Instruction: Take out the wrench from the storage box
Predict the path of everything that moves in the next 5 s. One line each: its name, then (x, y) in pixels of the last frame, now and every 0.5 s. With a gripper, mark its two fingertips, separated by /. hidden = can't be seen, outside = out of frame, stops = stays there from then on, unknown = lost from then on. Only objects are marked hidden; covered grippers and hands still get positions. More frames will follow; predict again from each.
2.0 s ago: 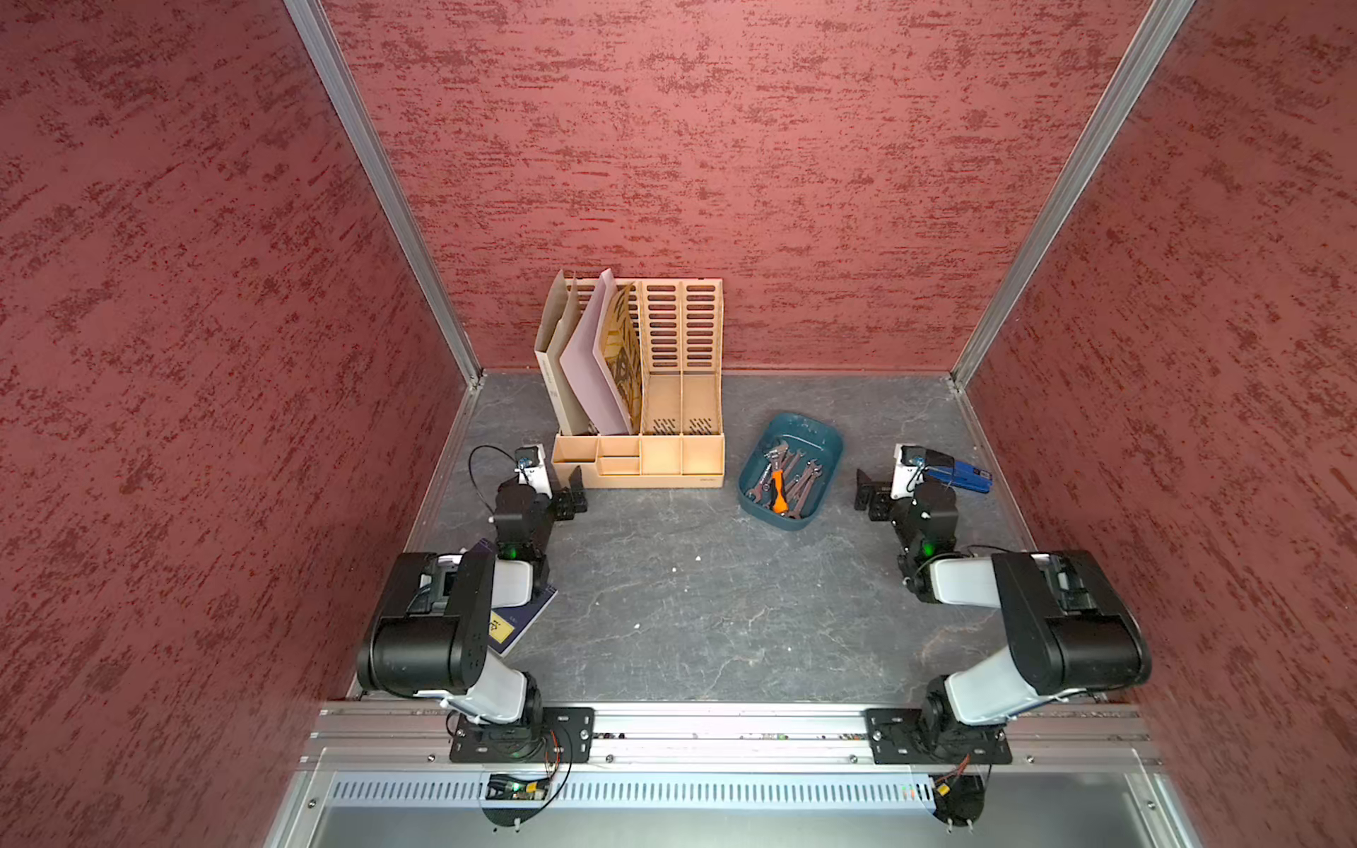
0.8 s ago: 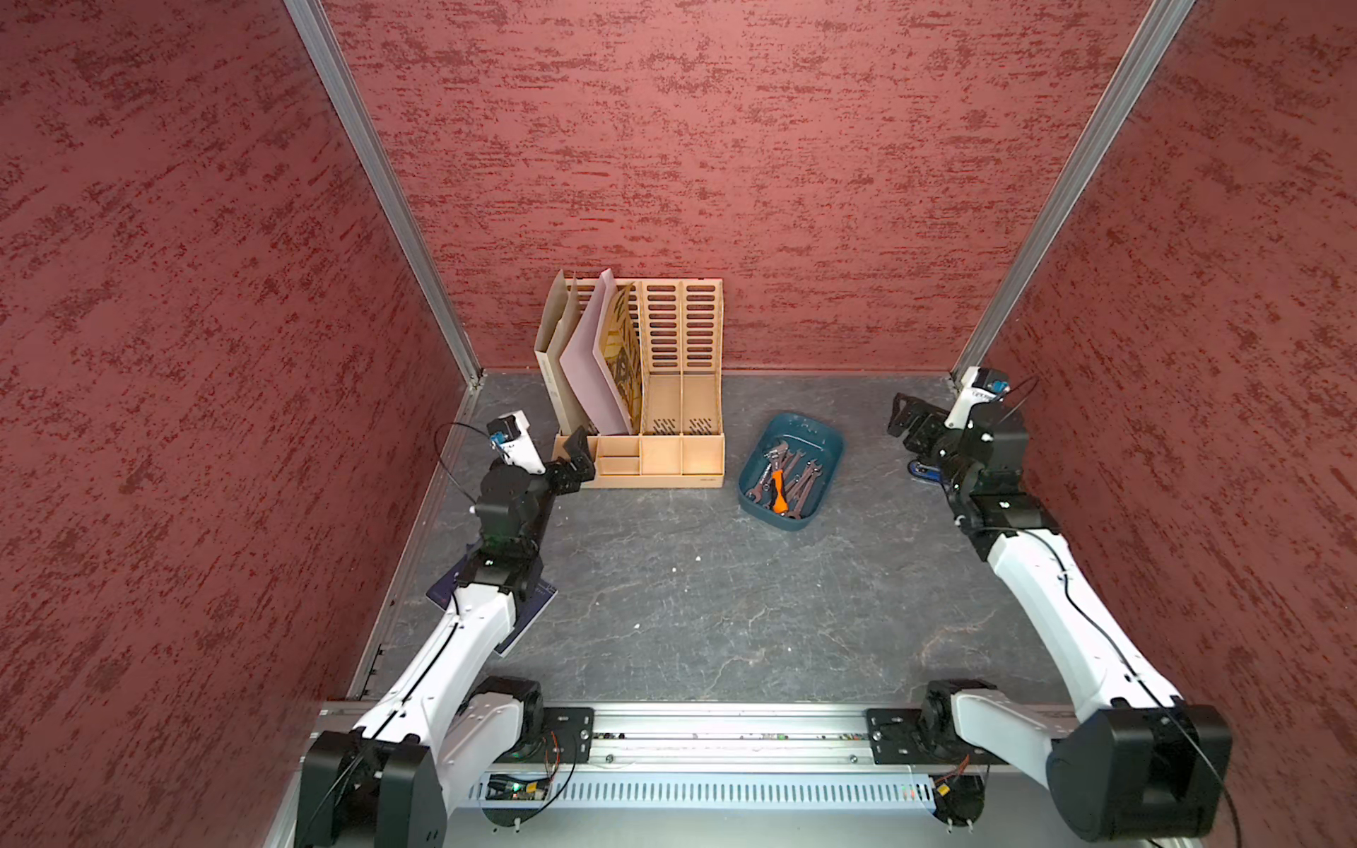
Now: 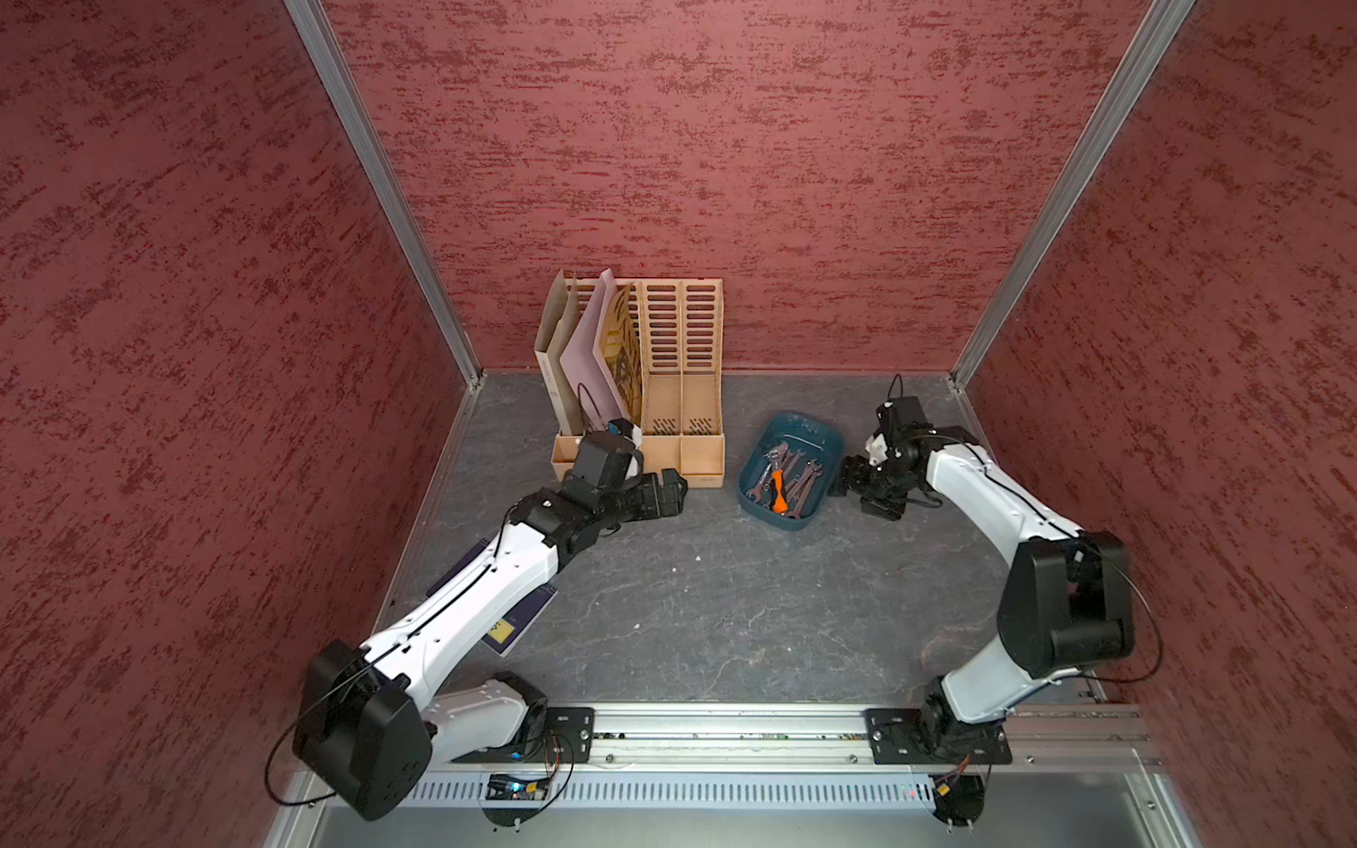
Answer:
teal storage box: (791, 469) (791, 469) (794, 481) (795, 523) (763, 552) (741, 558) (733, 556) (717, 559) stops
orange-handled adjustable wrench: (778, 481) (778, 481) (781, 494) (785, 540) (754, 571) (731, 575) (720, 577) (706, 577) stops
silver wrench: (797, 481) (797, 481) (801, 494) (804, 538) (774, 565) (751, 571) (741, 569) (727, 574) stops
small silver wrench: (791, 477) (791, 477) (794, 490) (797, 534) (765, 564) (743, 572) (735, 571) (719, 576) stops
silver wrench: (780, 469) (780, 469) (784, 481) (787, 525) (757, 552) (734, 558) (724, 556) (708, 557) hidden hidden hidden
robot's left gripper: (637, 492)/(686, 486) (678, 492)/(727, 489) (686, 480)/(735, 474) (709, 490)/(755, 485) (711, 526)/(742, 523) (690, 555)/(695, 554) (680, 565)/(684, 564) (664, 560)/(671, 558) (628, 533)/(651, 524) (593, 534)/(617, 522) (592, 540)/(616, 527)
robot's right gripper: (829, 492)/(862, 509) (822, 483)/(837, 491) (829, 498)/(834, 500) (834, 541)/(839, 543) (803, 571)/(808, 572) (770, 572)/(783, 574) (760, 538)/(780, 538) (713, 573)/(735, 571) (684, 573)/(710, 568) (691, 569)/(717, 561) (696, 568)/(707, 565)

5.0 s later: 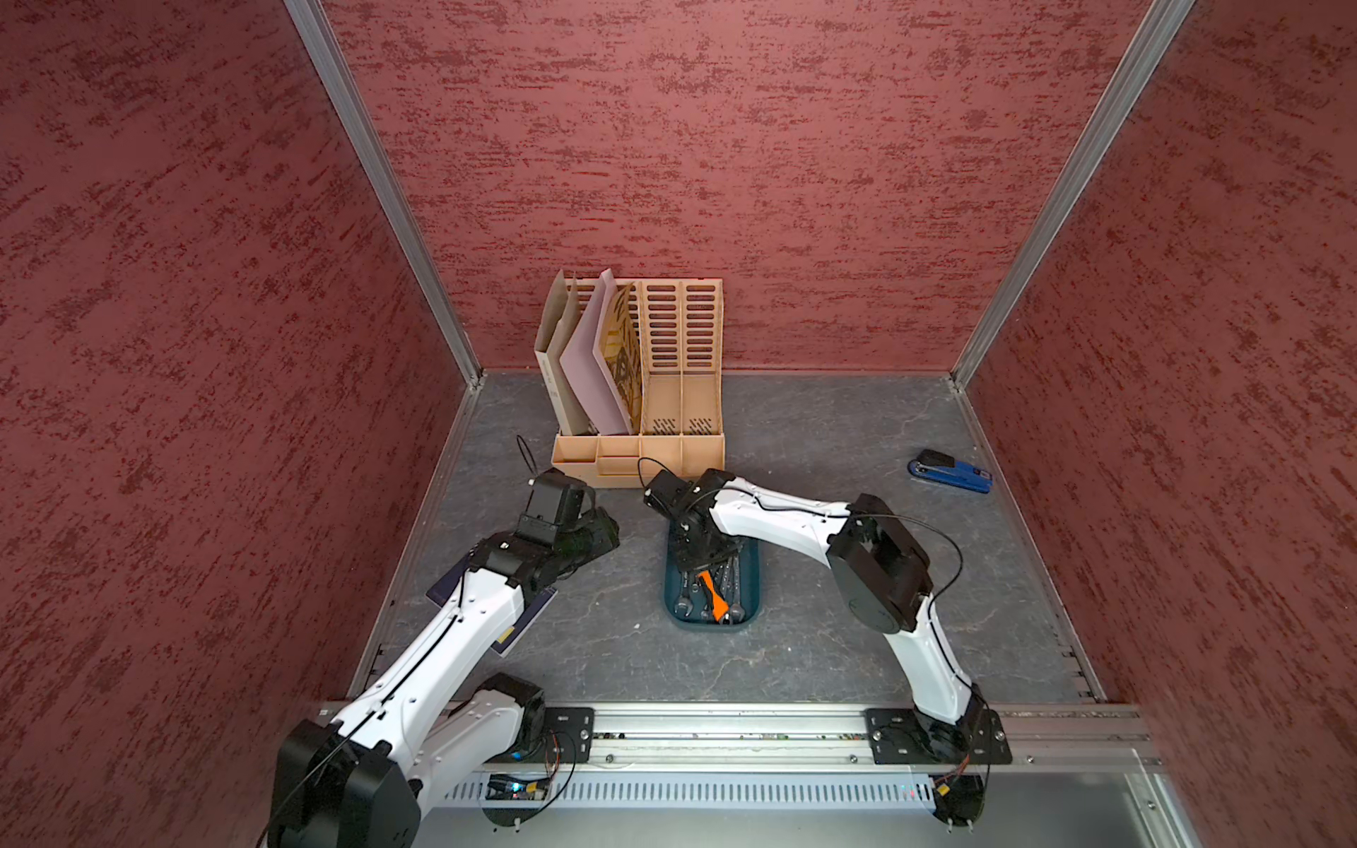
orange-handled adjustable wrench: (704, 579) (710, 568) (757, 533) (783, 548) stops
robot's left gripper: (592, 540)/(616, 527) (590, 541)/(615, 528) (590, 542)/(615, 527) (595, 547)/(620, 532) (609, 550)/(637, 536) (608, 543)/(639, 530) (696, 513)/(729, 513) (717, 546)/(739, 549) (726, 563)/(740, 566) (726, 572)/(736, 575) (725, 571)/(731, 573)
robot's right gripper: (696, 568)/(707, 565) (699, 552)/(710, 548) (756, 505)/(768, 505) (775, 534)/(787, 536) (771, 540)/(783, 542) (765, 533)/(783, 536) (772, 508)/(796, 511) (801, 522)/(826, 527) (811, 539)/(837, 544) stops

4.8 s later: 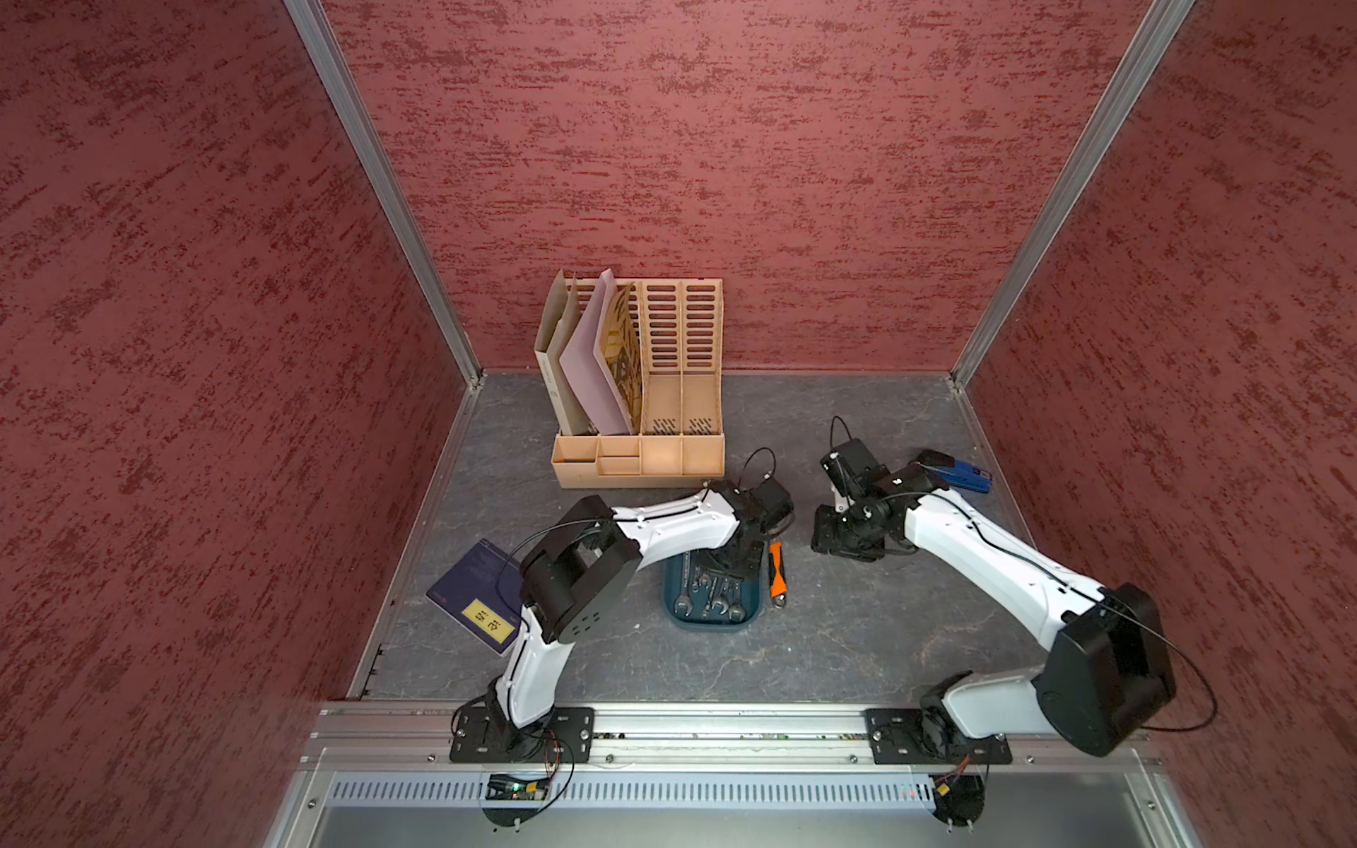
robot's left gripper: (726, 572)/(733, 574) (718, 564)/(723, 565) (706, 538)/(716, 539) (713, 562)/(729, 565) (719, 557)/(733, 560) (721, 555)/(730, 557) (709, 547)/(718, 548) (703, 550)/(715, 551) (716, 553)/(729, 556) (718, 549)/(727, 551) (714, 566)/(727, 568)

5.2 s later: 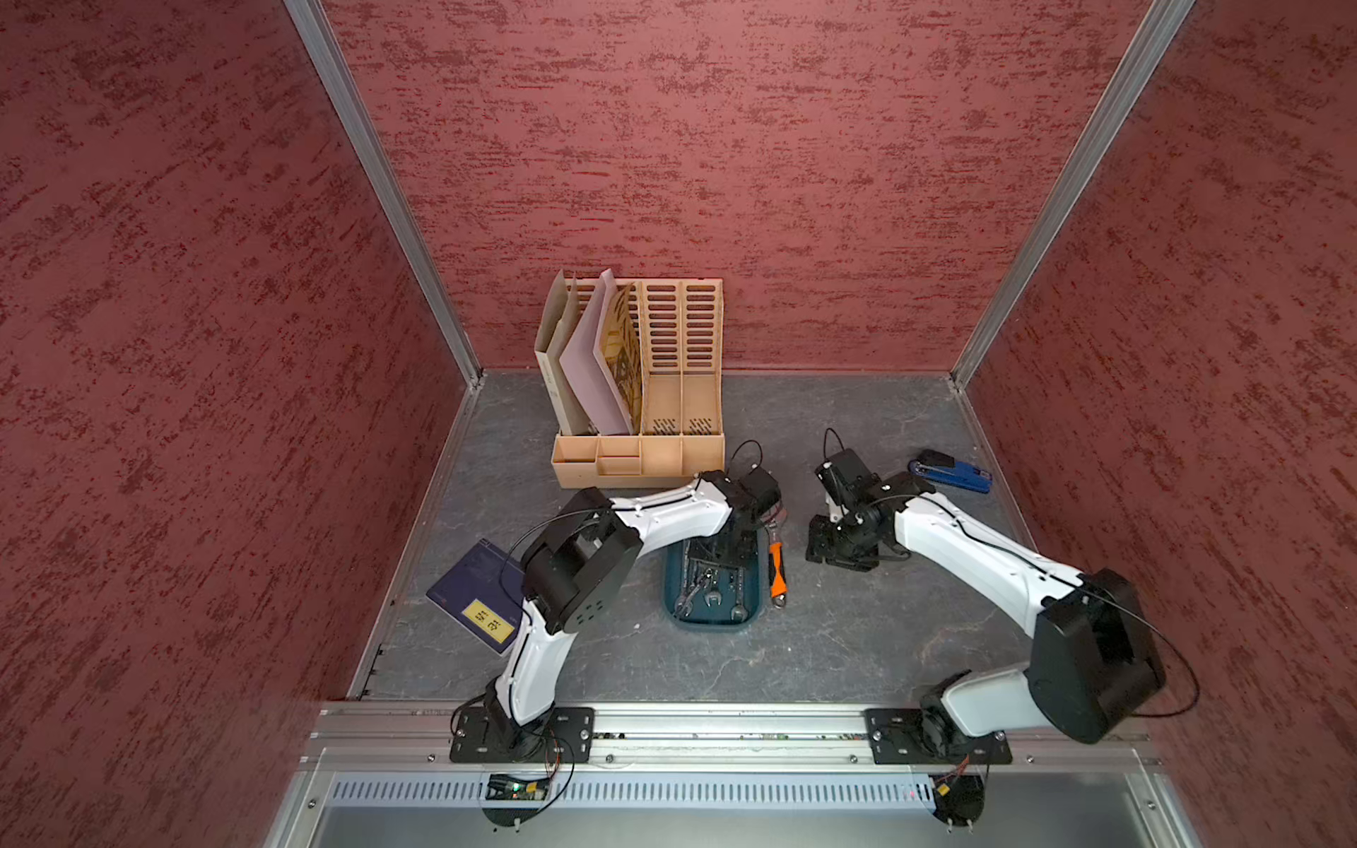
silver wrench: (715, 572) (715, 572) (711, 554) (672, 557) (632, 564) stops
robot's left gripper: (714, 566)/(726, 568) (716, 566)/(723, 567) (712, 546)/(718, 546) (674, 515)/(681, 515) (633, 559)/(639, 559) (638, 564)/(644, 564) (620, 555)/(645, 552) (603, 552)/(630, 546) stops
robot's right gripper: (808, 557)/(835, 562) (808, 557)/(835, 562) (809, 557)/(837, 563) (809, 556)/(837, 562) (800, 548)/(829, 555) (760, 563)/(789, 567) (701, 567)/(729, 570) (693, 582)/(719, 584) (697, 579)/(708, 580) (705, 576)/(709, 576) (713, 560)/(714, 560)

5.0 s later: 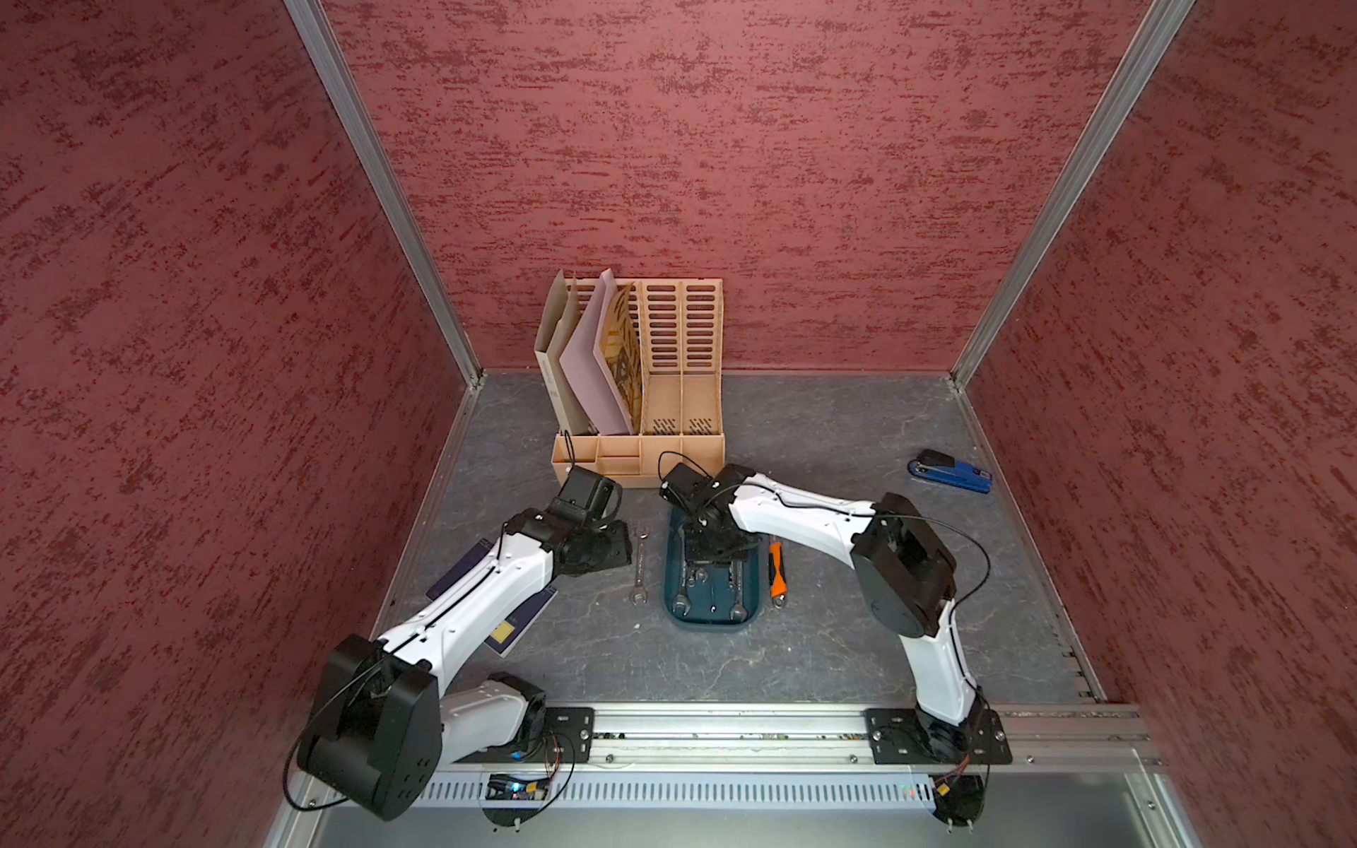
small silver wrench: (712, 579) (721, 570) (721, 570) (721, 571) (721, 572) (723, 568) (732, 547) (775, 538) (809, 558) stops
robot's left gripper: (604, 555)/(631, 550) (604, 555)/(631, 550) (605, 557)/(631, 551) (605, 557)/(632, 551) (605, 557)/(632, 551) (605, 557)/(632, 551) (605, 557)/(631, 551) (605, 557)/(631, 552) (618, 548)/(646, 544) (653, 534)/(683, 531) (681, 539)/(714, 540)
robot's right gripper: (712, 561)/(713, 561) (719, 545)/(720, 545) (717, 548)/(724, 548) (718, 564)/(730, 564) (713, 569)/(724, 569) (719, 568)/(723, 568) (726, 555)/(730, 555) (770, 511)/(775, 511) (809, 553)/(813, 554) (801, 558)/(815, 560) (808, 541)/(826, 545)

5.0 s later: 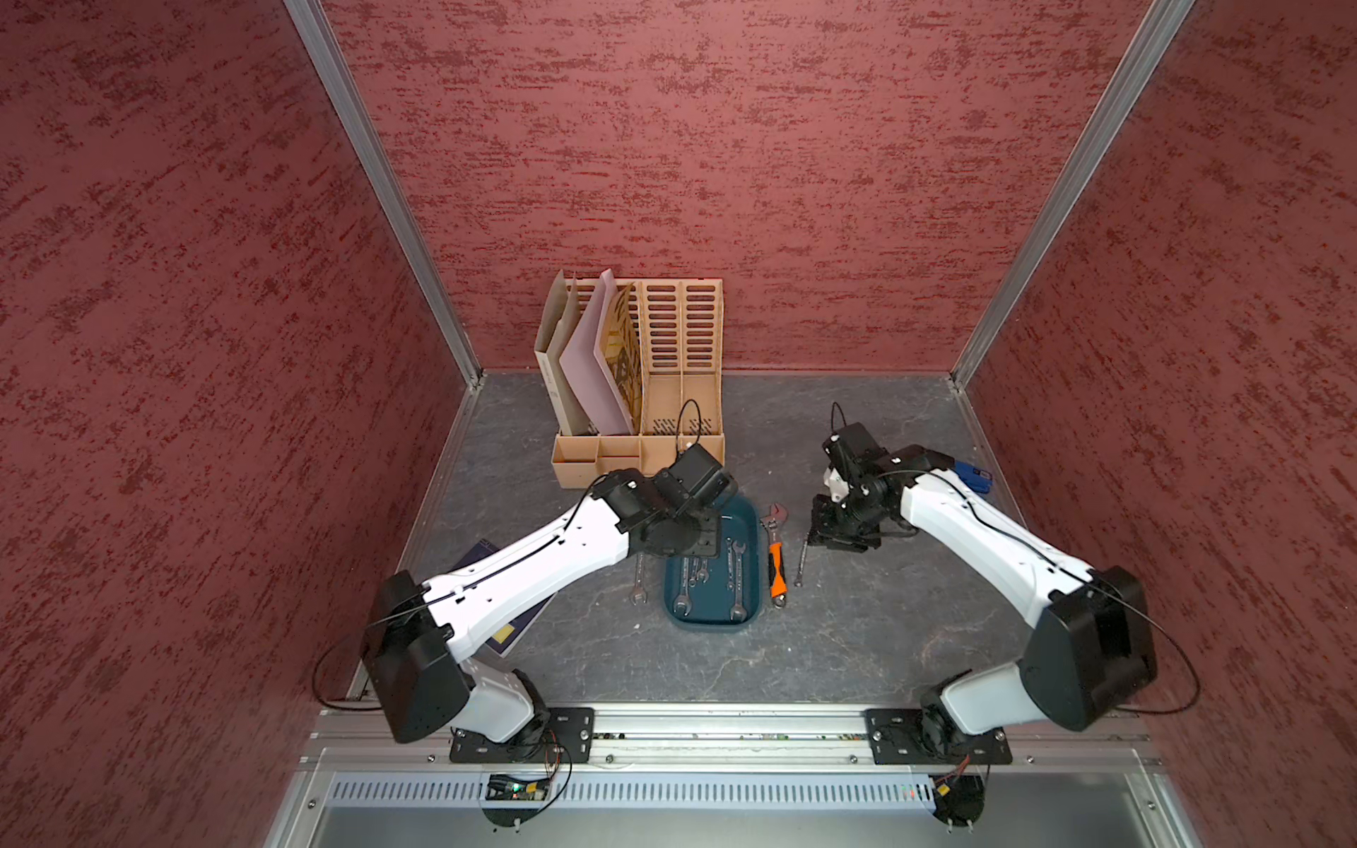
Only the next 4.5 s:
silver wrench: (706, 558) (706, 558) (706, 558) (706, 558) (708, 558) (706, 562) (700, 544) (636, 529) (623, 554) (618, 568)
robot's left gripper: (683, 539)/(715, 540) (710, 557)/(736, 560) (705, 550)/(721, 551) (705, 550)/(718, 551) (712, 552)/(718, 553) (710, 554)/(714, 555) (704, 532)/(709, 532) (639, 523)/(644, 523) (622, 554)/(628, 554) (617, 569)/(623, 569)
robot's right gripper: (810, 541)/(828, 545) (823, 558)/(842, 564) (823, 567)/(843, 573) (822, 570)/(843, 575) (822, 570)/(843, 576) (822, 570)/(843, 575) (822, 570)/(843, 576) (821, 569)/(843, 575) (820, 566)/(841, 572) (808, 553)/(829, 559)

